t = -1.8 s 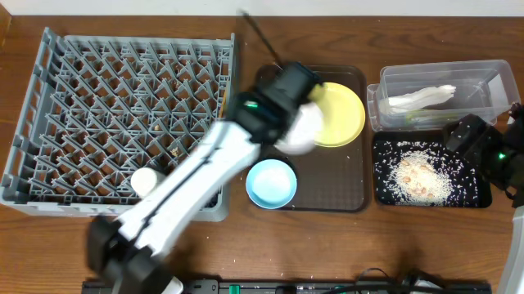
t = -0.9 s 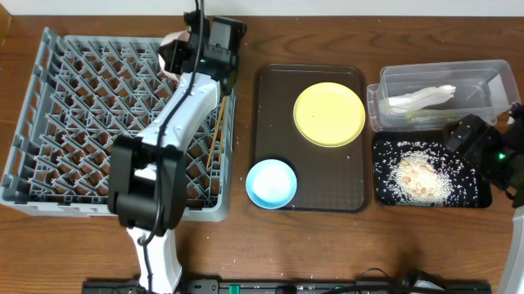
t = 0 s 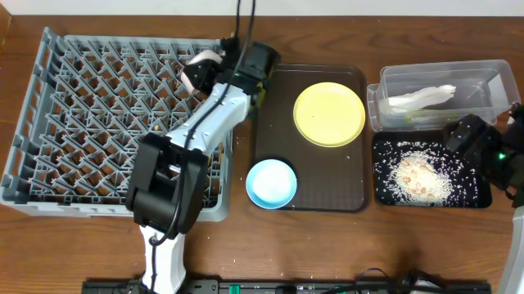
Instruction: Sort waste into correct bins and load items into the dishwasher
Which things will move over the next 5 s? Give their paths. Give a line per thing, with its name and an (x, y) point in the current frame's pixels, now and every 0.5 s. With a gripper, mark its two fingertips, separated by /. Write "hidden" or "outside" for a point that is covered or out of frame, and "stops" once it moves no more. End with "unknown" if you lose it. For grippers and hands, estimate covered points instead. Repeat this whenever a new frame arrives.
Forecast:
pale pink bowl: (201, 73) (208, 88) (211, 95) (211, 94) (211, 94) (211, 94) (211, 95) (211, 95) (211, 95) (211, 95) hidden
light blue bowl: (271, 184) (271, 184) (271, 184) (271, 184) (271, 184) (271, 184) (271, 184) (287, 183) (304, 182) (305, 185) (246, 139)
robot's left gripper: (186, 69)/(191, 73) (224, 89)/(231, 94) (273, 95)/(294, 101) (284, 110)/(304, 113) (277, 136)/(296, 138) (279, 167)/(287, 169) (288, 183)/(289, 183) (336, 187)/(341, 193) (274, 158)/(293, 166) (285, 179)/(287, 180) (241, 131)/(242, 131)

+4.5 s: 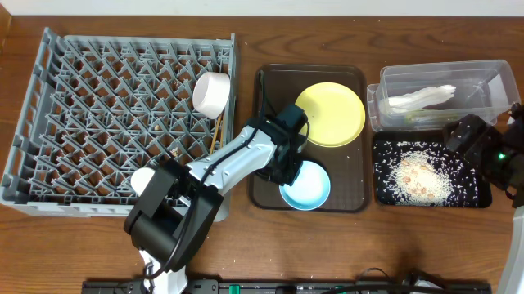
light blue bowl: (305, 185) (246, 139) (208, 122) (180, 120) (199, 124) (216, 123) (232, 134) (279, 154) (290, 159) (290, 165) (294, 172)
robot's left gripper: (285, 179)/(287, 180) (241, 131)/(242, 131) (148, 115)/(149, 116) (165, 121)/(166, 121) (188, 126)/(191, 128) (205, 149)/(214, 152) (198, 153)/(208, 156) (199, 150)/(211, 154) (264, 140)/(288, 143) (265, 158)/(280, 162) (265, 160)/(267, 161)

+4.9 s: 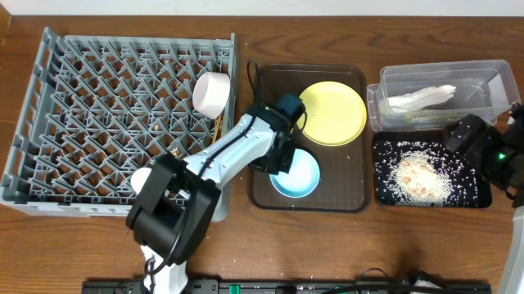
light blue bowl: (295, 172) (289, 170) (284, 168) (295, 172) (263, 144) (225, 126) (208, 129) (191, 131) (175, 133) (175, 132) (188, 135)
robot's left gripper: (272, 168)/(274, 169) (216, 115)/(218, 116) (251, 146)/(270, 152) (280, 169)/(281, 169) (256, 146)/(258, 147) (148, 111)/(150, 112) (159, 128)/(160, 129) (174, 129)/(175, 129) (159, 129)/(160, 129) (158, 127)/(159, 128) (177, 128)/(179, 129)

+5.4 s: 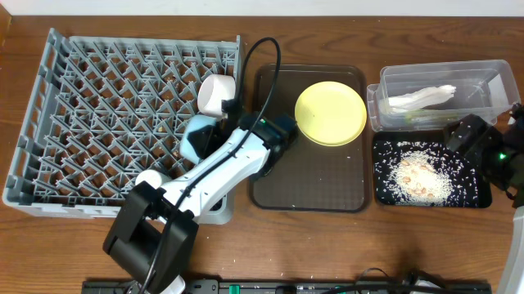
light blue bowl: (200, 140) (208, 148) (210, 149) hidden hidden (211, 149) stops
yellow plate: (331, 114) (331, 114) (331, 114) (331, 114) (331, 114) (331, 114) (331, 114) (329, 115) (314, 125) (302, 128) (295, 120)
robot's left gripper: (191, 138)/(197, 141) (211, 166)/(222, 170) (235, 142)/(260, 145) (272, 127)/(278, 129) (253, 131)/(255, 132) (216, 102)/(229, 103) (201, 117)/(218, 118) (202, 118)/(219, 119) (202, 120)/(218, 121) (201, 116)/(238, 120) (230, 105)/(267, 113)
robot's right gripper: (447, 128)/(482, 156) (447, 128)/(482, 156) (447, 128)/(482, 156) (447, 128)/(482, 156) (440, 119)/(473, 145) (337, 132)/(372, 131) (327, 139)/(360, 155) (331, 134)/(353, 160) (338, 154)/(338, 154) (332, 143)/(332, 143) (334, 117)/(334, 117)

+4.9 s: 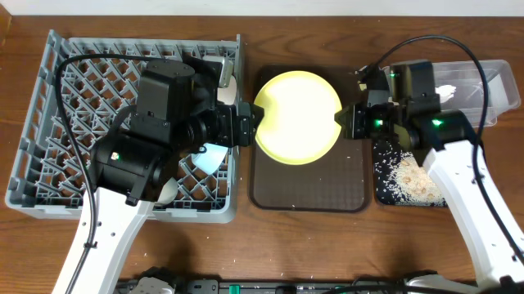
yellow plate: (297, 118) (278, 137) (262, 134) hidden (187, 93) (183, 93) hidden hidden (169, 116) stops
robot's left gripper: (227, 104)/(264, 112) (254, 112)/(265, 115) (233, 108)/(237, 109) (165, 86)/(170, 87) (174, 75)/(178, 76) (168, 75)/(172, 77) (176, 87)/(180, 89) (173, 88)/(193, 98) (206, 87)/(229, 102) (205, 96)/(245, 110) (183, 101)/(231, 112)
robot's right gripper: (336, 117)/(336, 117) (313, 121)/(316, 119) (362, 102)/(384, 102) (442, 114)/(476, 139) (448, 116)/(483, 143) stops

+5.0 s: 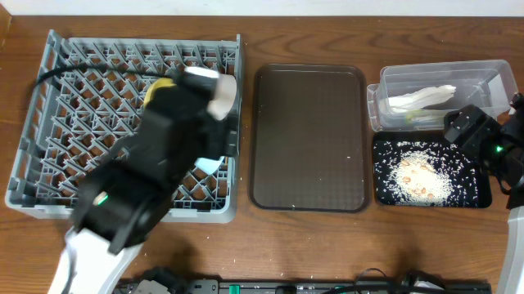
robot's left gripper: (183, 101)/(231, 112) (115, 114)/(171, 117) (129, 146)/(177, 148) (136, 164)/(179, 162) (143, 167)/(185, 167) stops
robot's right gripper: (448, 116)/(484, 143) (448, 116)/(484, 143) (448, 116)/(484, 144) (448, 116)/(484, 143) (448, 116)/(484, 144) (448, 116)/(484, 144) (441, 117)/(479, 142) (432, 138)/(483, 151) (412, 163)/(458, 172) (404, 162)/(447, 169) (402, 164)/(445, 171)

